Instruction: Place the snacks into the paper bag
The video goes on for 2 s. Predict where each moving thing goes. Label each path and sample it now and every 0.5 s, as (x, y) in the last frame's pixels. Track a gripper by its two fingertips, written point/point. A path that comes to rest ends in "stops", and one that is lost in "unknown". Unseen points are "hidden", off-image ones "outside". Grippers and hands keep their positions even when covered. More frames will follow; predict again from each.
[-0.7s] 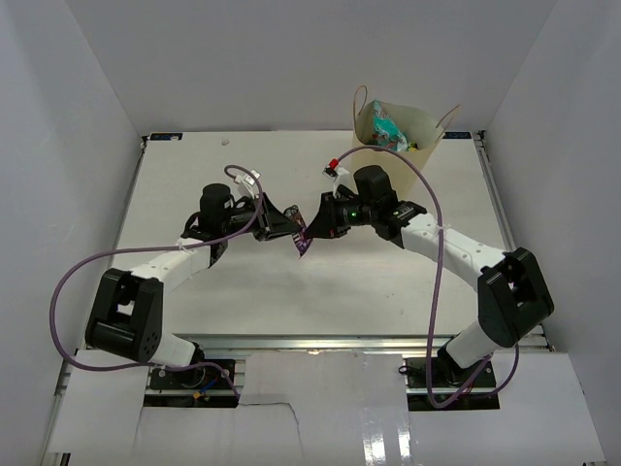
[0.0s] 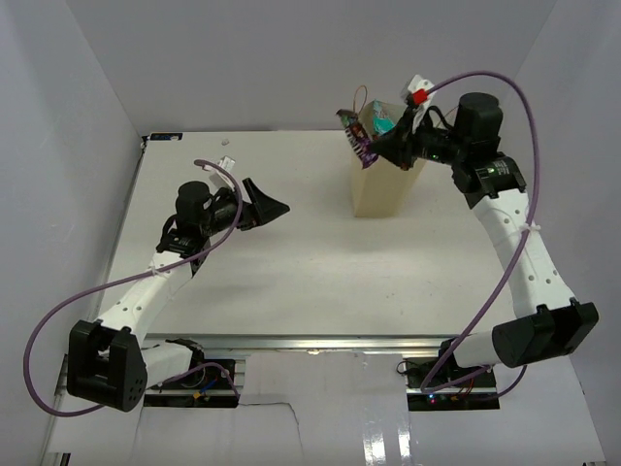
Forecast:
purple candy packet: (357, 139) (402, 106) (398, 131) hidden (411, 140)
robot's left gripper: (271, 211)/(288, 207) (253, 221)/(274, 212) (250, 221)/(272, 211) (249, 220)/(271, 211) (221, 209)/(248, 199)
robot's right gripper: (366, 146)/(367, 145) (410, 121)/(411, 120) (400, 138)/(413, 128) (398, 139)/(411, 129) (415, 144)/(452, 134)

